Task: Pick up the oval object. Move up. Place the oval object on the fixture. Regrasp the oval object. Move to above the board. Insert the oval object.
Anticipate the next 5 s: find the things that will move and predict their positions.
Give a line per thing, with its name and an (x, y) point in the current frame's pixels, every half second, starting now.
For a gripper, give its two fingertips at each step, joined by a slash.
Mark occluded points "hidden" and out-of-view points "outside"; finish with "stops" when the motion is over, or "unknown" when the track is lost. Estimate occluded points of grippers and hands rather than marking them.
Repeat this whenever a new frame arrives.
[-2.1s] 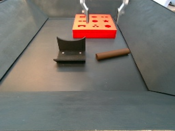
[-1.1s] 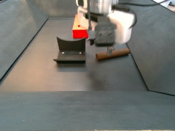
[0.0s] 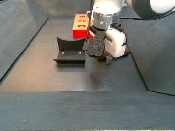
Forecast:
brown oval peg: (113, 54) (112, 53) (111, 51) (111, 46) (112, 40) (112, 32) (111, 20) (110, 8) (99, 1) hidden (75, 3)
gripper: (98, 52)/(108, 62) (100, 54)/(105, 59) (99, 53)/(104, 57) (100, 51)/(104, 55) (100, 43)/(105, 47) (100, 33)/(105, 37) (102, 20)/(108, 24) (98, 9)/(105, 12) (87, 3)/(96, 5) (77, 1)/(87, 3) (69, 10)/(80, 11)

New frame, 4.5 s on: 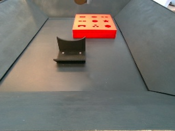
brown oval peg: hidden (75, 3) (72, 7) (70, 14) (72, 30) hidden hidden (71, 42) stops
gripper: (77, 1)/(87, 3) (69, 10)/(80, 11) (63, 17)/(74, 18) (64, 20)/(75, 20) (66, 39)/(76, 39) (67, 52)/(75, 52) (61, 53)/(80, 53) (58, 41)/(79, 41) (59, 32)/(81, 32) (71, 32)/(94, 33) (86, 33)/(107, 34)

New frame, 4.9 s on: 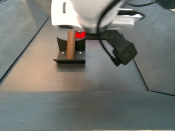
gripper: (82, 32)/(105, 33) (89, 30)/(108, 33) (91, 28)/(107, 31) (92, 29)/(104, 32) (94, 31)/(101, 30) (97, 33)/(99, 26) (99, 34)/(98, 26) (98, 34)/(100, 26) (92, 33)/(93, 25) (84, 33)/(84, 26) (79, 34)/(77, 26)

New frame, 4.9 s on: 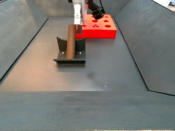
brown oval peg: (71, 42) (71, 42) (70, 39) (67, 28) (63, 15) (67, 3) (88, 1) hidden hidden hidden hidden
gripper: (80, 34)/(78, 26) (76, 34)/(73, 26) (72, 32)/(71, 28) (69, 20)/(68, 14) (66, 2)/outside outside outside outside outside outside outside

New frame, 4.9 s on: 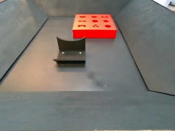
brown oval peg: hidden hidden (100, 2) (99, 4) (99, 4) (98, 3) (98, 3) (96, 4) (95, 5) stops

